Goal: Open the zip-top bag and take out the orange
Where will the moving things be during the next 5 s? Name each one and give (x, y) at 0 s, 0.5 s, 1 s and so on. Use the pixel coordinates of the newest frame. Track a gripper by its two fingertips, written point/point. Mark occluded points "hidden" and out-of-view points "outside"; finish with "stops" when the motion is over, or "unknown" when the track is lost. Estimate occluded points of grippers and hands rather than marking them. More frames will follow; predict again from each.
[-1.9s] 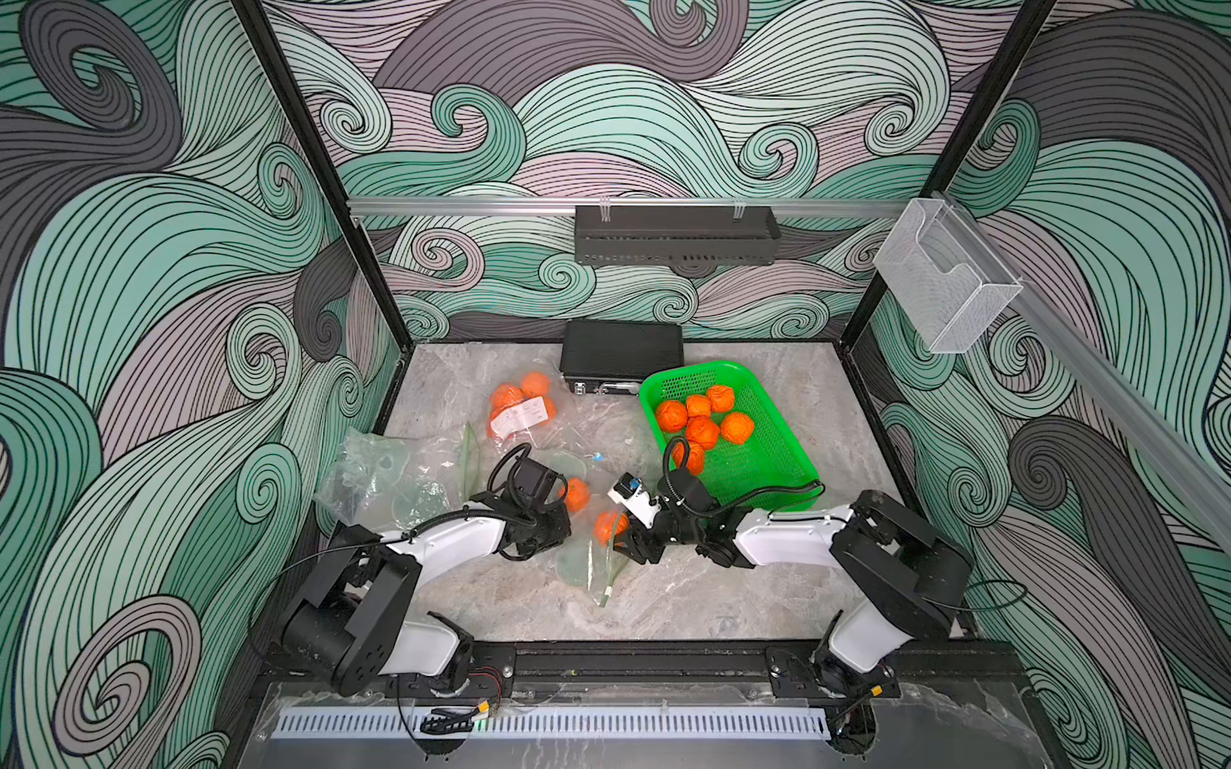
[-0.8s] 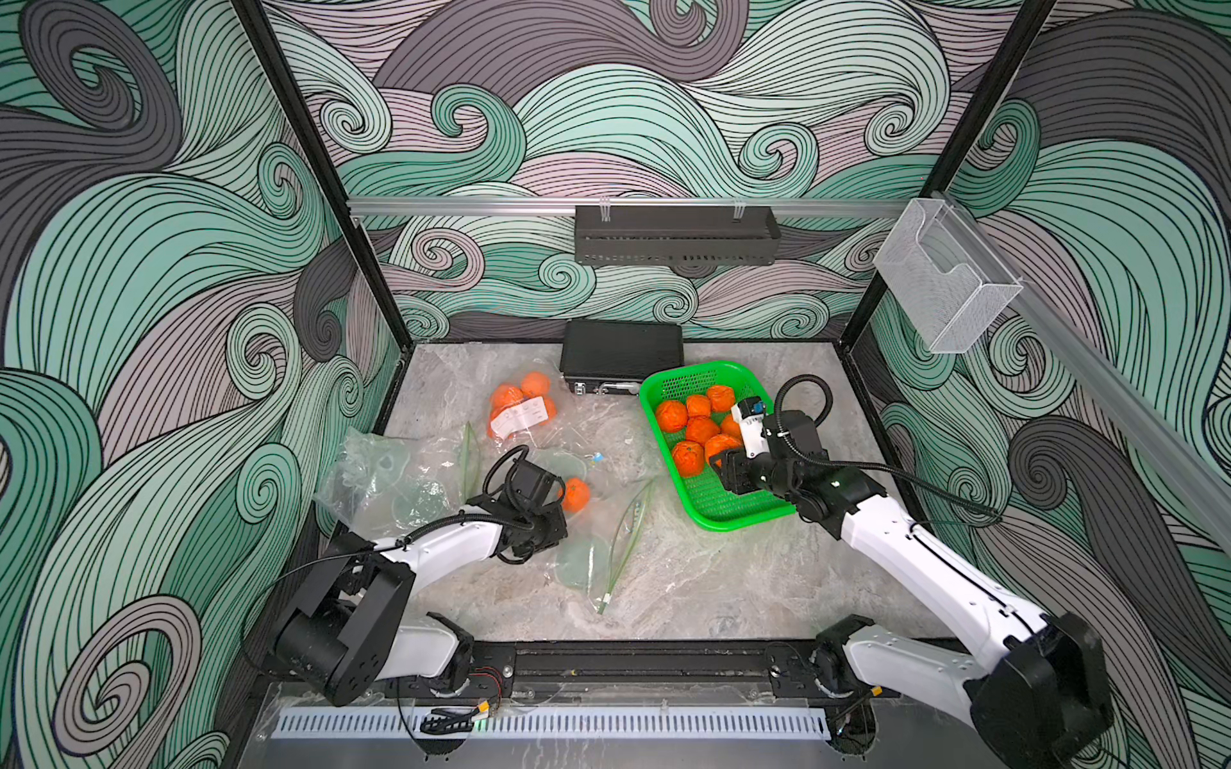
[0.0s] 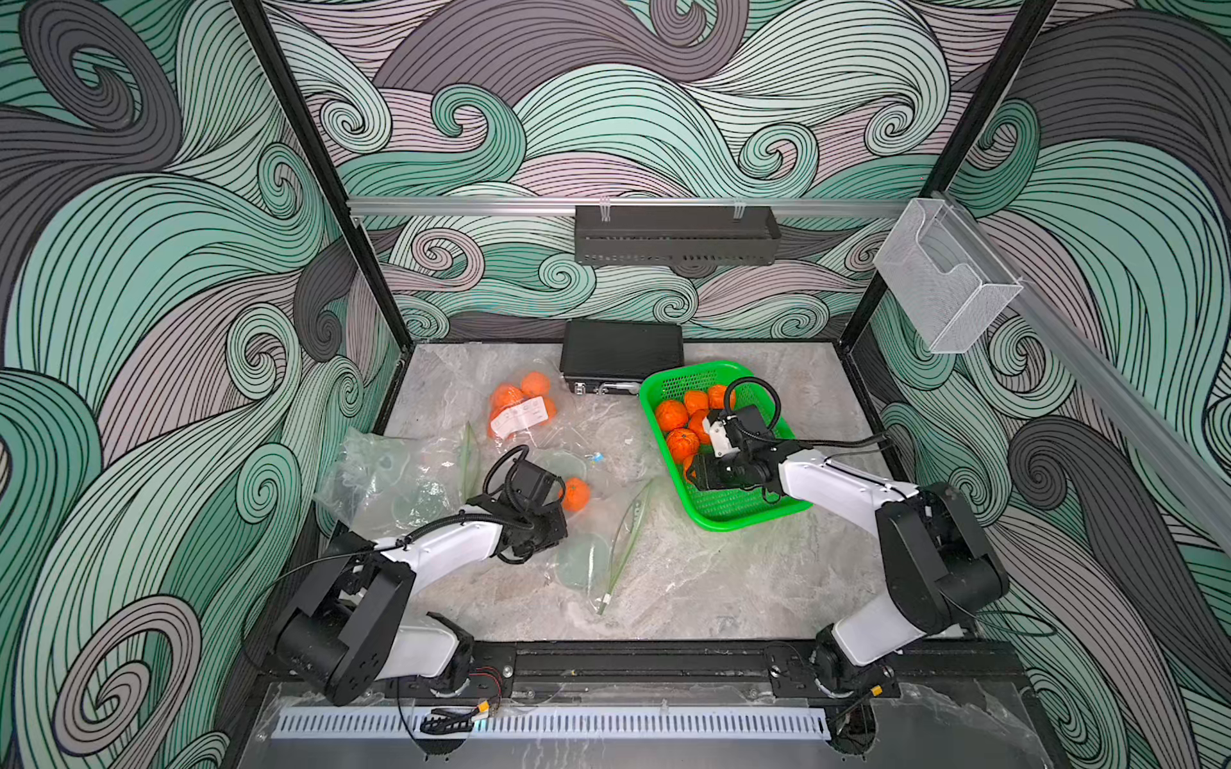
clear bag with green zip: (581, 527) (581, 527) (579, 528) (576, 530) (574, 531) (571, 530) (570, 528) (566, 524) (560, 519) stops
robot's left gripper: (557, 535)/(558, 534) (557, 534)/(558, 534) (556, 536)/(557, 535) (550, 530)/(556, 527) (555, 467)/(559, 465) (561, 480)/(562, 480) stops
robot's right gripper: (689, 474)/(712, 473) (684, 470)/(712, 469) (689, 454)/(720, 452) (689, 473)/(708, 467) (642, 536)/(649, 525) (637, 552)/(646, 539) (630, 549)/(638, 536) (614, 546)/(626, 529) (589, 533)/(607, 507) (575, 509)/(597, 482) (579, 509)/(594, 489)

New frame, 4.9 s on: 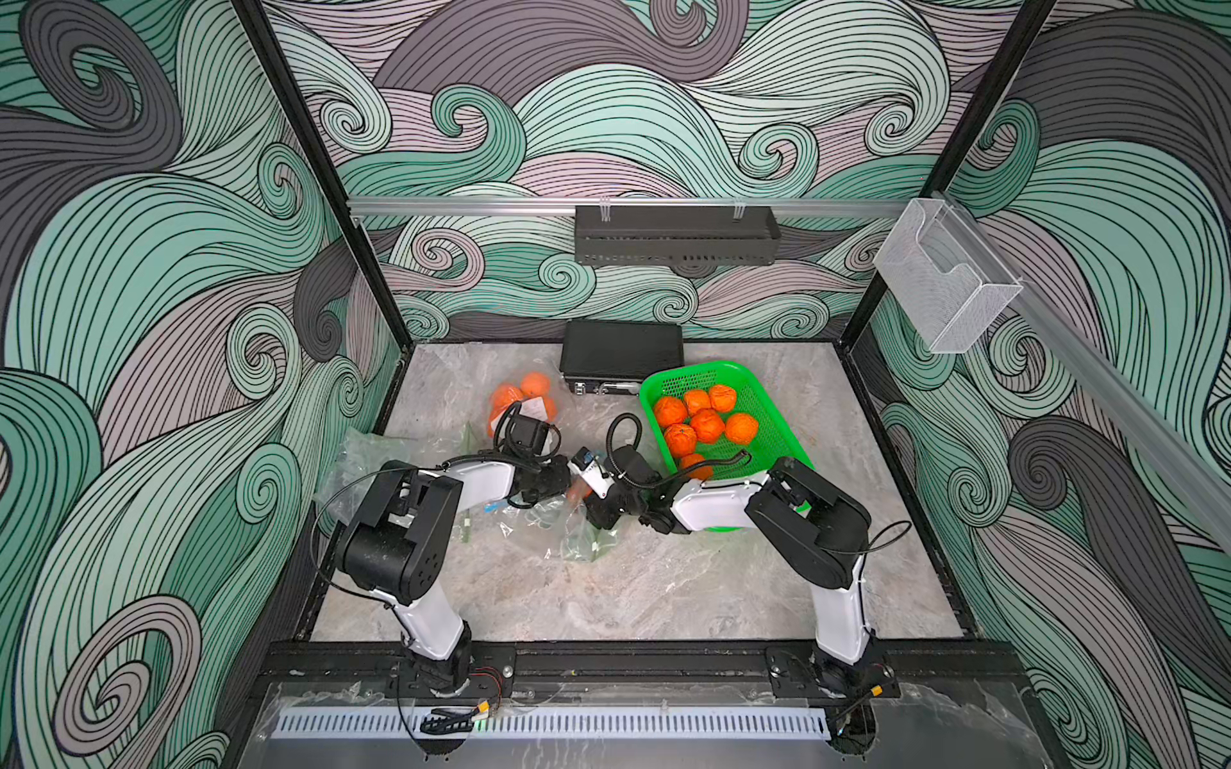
orange: (583, 494) (617, 509) (667, 496) (713, 478) (736, 455) (728, 453) (724, 453) stops
clear bag with green zip: (556, 509) (568, 519) (573, 526) stops
robot's left gripper: (567, 485)/(568, 484) (563, 484)/(563, 484) (562, 484)/(563, 484) (560, 488)/(562, 487) (561, 488)/(562, 487) (561, 488)/(562, 487) (562, 487)/(563, 486) (562, 487)/(564, 486) (542, 463)/(564, 454) (564, 430)/(591, 425) (554, 434)/(560, 434)
robot's right gripper: (575, 507)/(591, 487) (607, 526)/(622, 505) (634, 535)/(650, 512) (711, 459)/(735, 452) (722, 456)/(745, 459) (711, 447)/(735, 451) (706, 448)/(734, 454) (717, 435)/(746, 440) (715, 442)/(745, 441) (712, 458)/(740, 454) (711, 462)/(739, 457)

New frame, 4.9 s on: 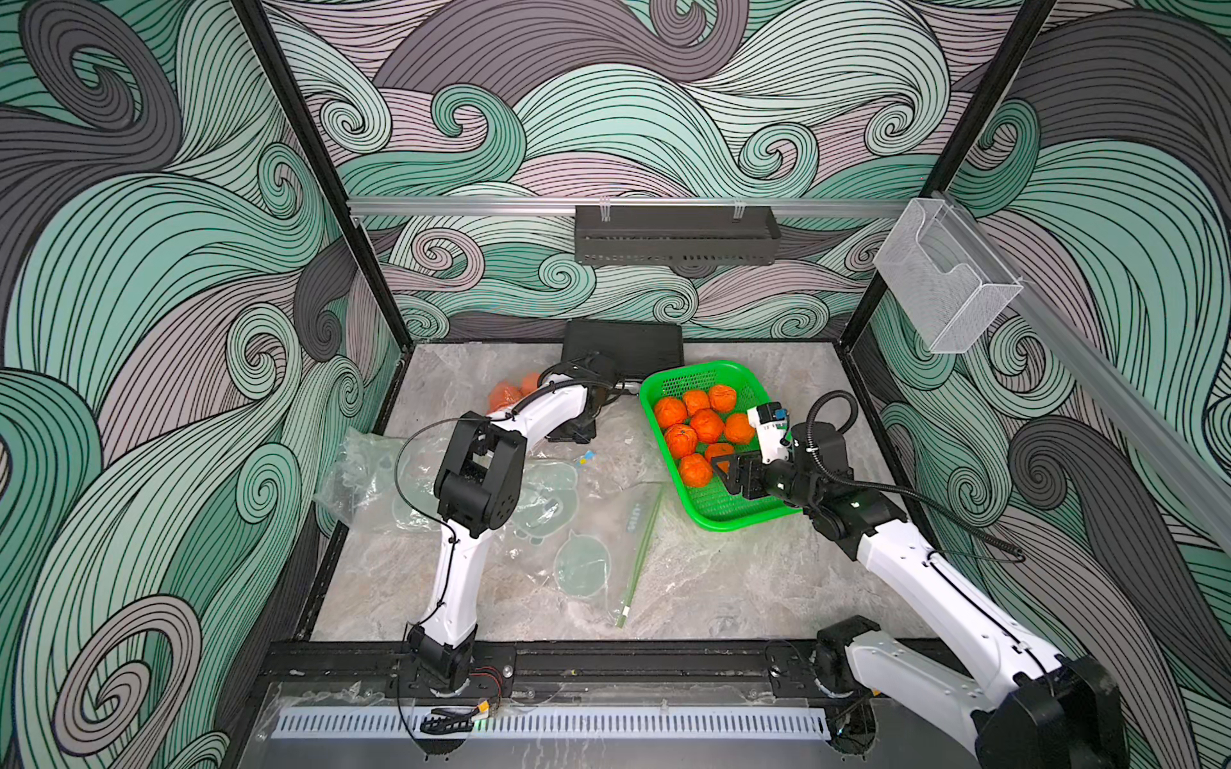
clear bag with green zip: (575, 533) (585, 528) (589, 527) (589, 527) (589, 527) (581, 514) (569, 468) (564, 444) stops
blue-zip bag of oranges: (529, 413) (540, 416) (549, 435) (558, 464) (566, 494) (547, 483) (534, 454) (545, 462) (558, 481) stops
robot's left gripper: (551, 435)/(567, 435) (560, 415)/(561, 415) (532, 344)/(534, 344) (533, 333)/(534, 333) (568, 442)/(570, 442) (525, 425)/(526, 424) (500, 396)/(501, 395) (594, 467)/(595, 466) stops
robot's right gripper: (711, 461)/(739, 457) (710, 462)/(738, 458) (709, 462)/(736, 457) (707, 465)/(733, 460) (707, 465)/(733, 460) (707, 466)/(733, 461) (706, 467)/(732, 461) (699, 471)/(723, 463) (637, 490)/(656, 483) (601, 479)/(618, 481) (603, 490)/(605, 491)

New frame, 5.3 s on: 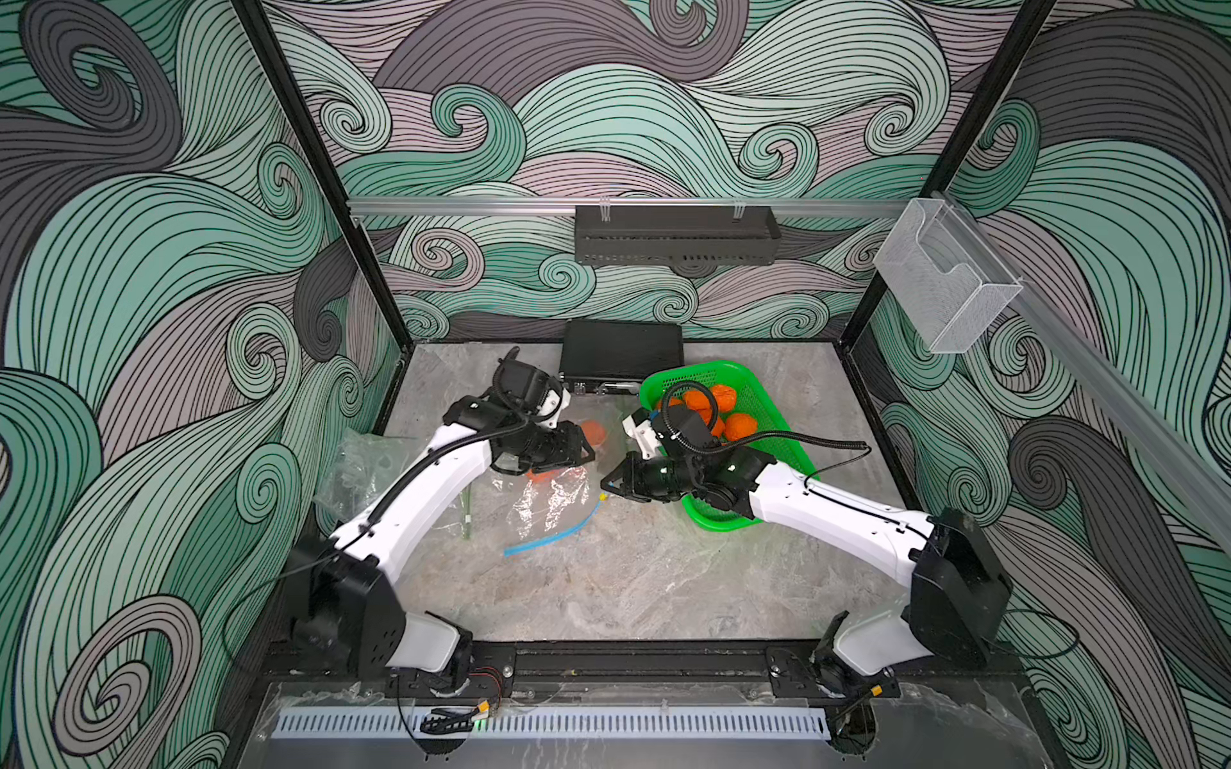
blue-zip bag of oranges: (558, 481) (556, 467) (556, 467) (557, 466) (559, 464) (567, 459) (582, 450) (587, 450) (587, 452) (587, 456) (583, 463)
robot's left gripper: (570, 460)/(593, 456) (563, 463)/(585, 493) (585, 453)/(594, 471) (586, 447)/(593, 461) (589, 452)/(591, 455) (584, 453)/(585, 456) (566, 464)/(568, 467) (549, 479)/(551, 482) (539, 484)/(541, 487) (546, 464)/(571, 499) (584, 452)/(601, 470)
robot's right gripper: (602, 484)/(603, 484) (595, 450)/(595, 451) (591, 446)/(592, 447) (590, 447)/(591, 448) (592, 447)/(593, 448) (605, 434)/(605, 435) (640, 405)/(640, 406) (646, 398)/(646, 399) (647, 399)/(647, 401) (642, 403)/(643, 405) (634, 415)/(635, 416)

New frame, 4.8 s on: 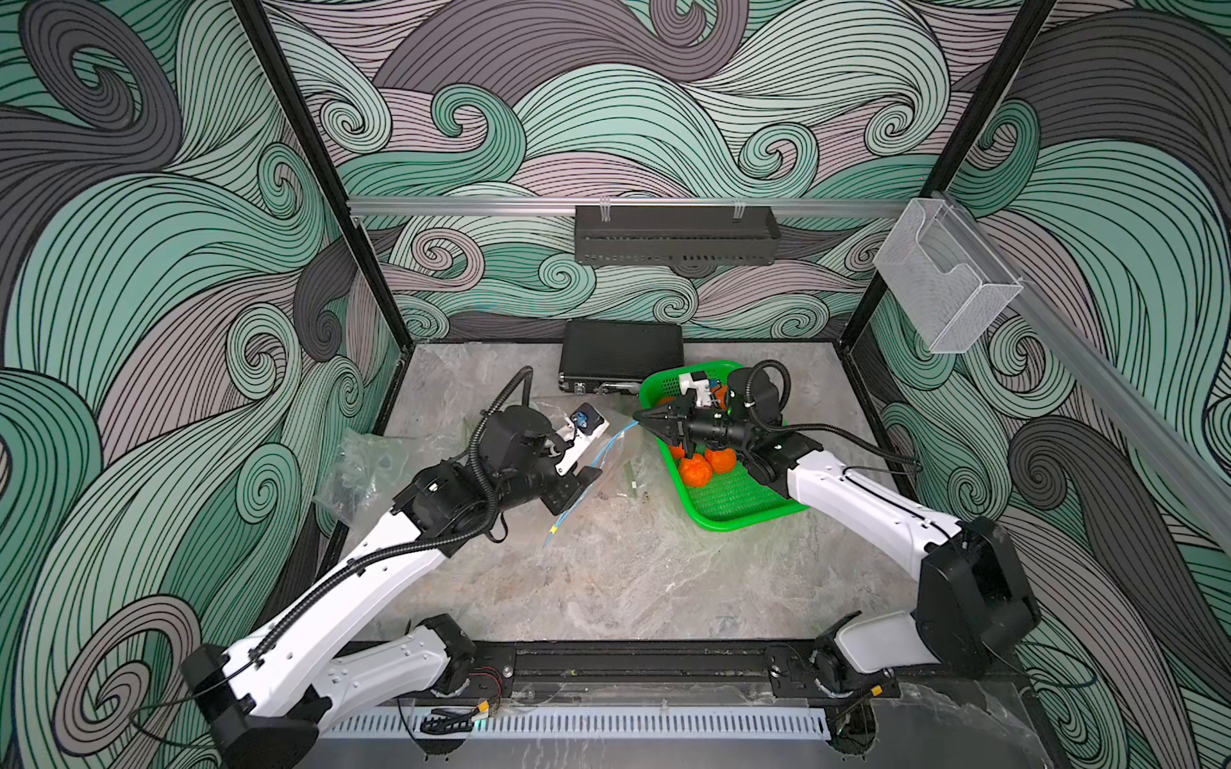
blue-zip bag of oranges: (583, 463) (583, 463) (579, 463) (589, 470) (608, 481) (608, 481) (608, 483) (607, 484) (606, 486) stops
robot's left gripper: (577, 447)/(598, 471) (581, 454)/(595, 467) (584, 467)/(585, 468) (598, 485)/(599, 486) (624, 496)/(625, 497) (627, 493)/(628, 494) (629, 493)/(630, 494) (629, 491)/(630, 491) (631, 489)/(632, 490) (632, 489)/(633, 489) (601, 463)/(638, 475)
robot's right gripper: (634, 415)/(635, 416) (634, 416)/(635, 417) (634, 415)/(635, 419) (671, 442)/(679, 443) (658, 496)/(662, 493) (653, 484)/(654, 483) (635, 481)/(636, 481) (657, 501)/(658, 501) (634, 467)/(640, 466) (640, 481)/(642, 481) (656, 495)/(658, 495)

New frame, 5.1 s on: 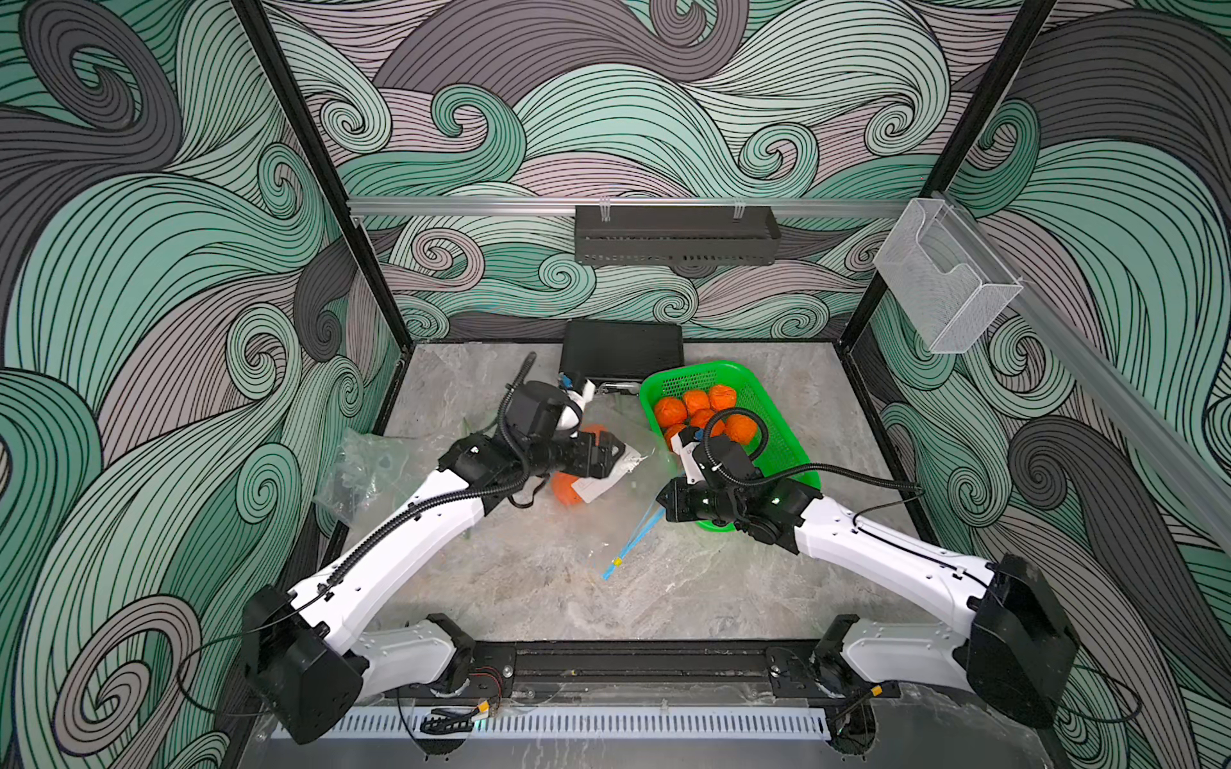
blue-zip bag of oranges: (606, 496) (605, 496) (601, 497) (593, 499) (583, 510) (577, 513) (577, 511) (575, 509) (576, 508) stops
robot's left gripper: (580, 439)/(620, 446) (560, 425)/(596, 432) (584, 429)/(587, 429) (574, 427)/(575, 427) (541, 460)/(543, 460) (522, 455)/(550, 455) (472, 493)/(519, 478) (513, 471)/(533, 463) (528, 454)/(529, 453) stops
robot's right gripper: (656, 496)/(658, 496) (652, 496)/(653, 496) (648, 504)/(649, 504) (634, 515)/(635, 515) (625, 529)/(627, 529) (624, 534)/(626, 534) (623, 534)/(624, 534) stops

